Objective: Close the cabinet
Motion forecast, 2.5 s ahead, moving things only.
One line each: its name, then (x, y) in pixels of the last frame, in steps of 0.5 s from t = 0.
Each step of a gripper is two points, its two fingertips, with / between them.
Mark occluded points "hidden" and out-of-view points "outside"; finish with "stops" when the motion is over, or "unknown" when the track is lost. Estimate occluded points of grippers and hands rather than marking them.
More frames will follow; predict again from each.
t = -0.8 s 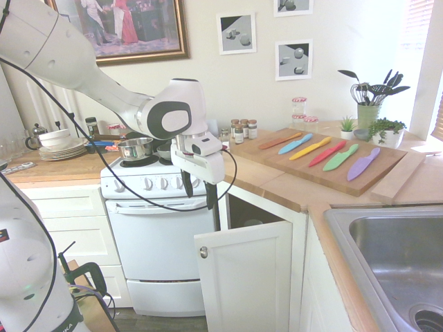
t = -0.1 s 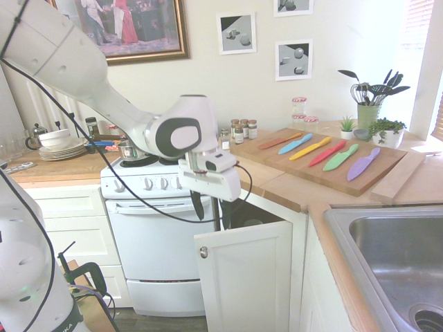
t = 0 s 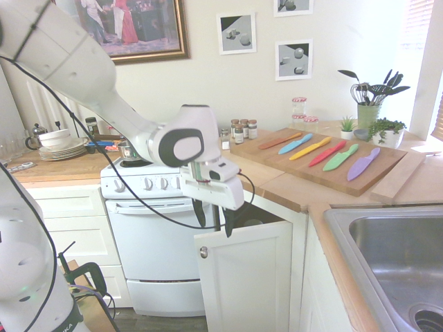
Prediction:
robot gripper: (204, 228)/(228, 237) (224, 252)/(252, 259) (231, 249)/(259, 254) (234, 250)/(254, 254) (236, 251)/(246, 253) (231, 248)/(235, 249)

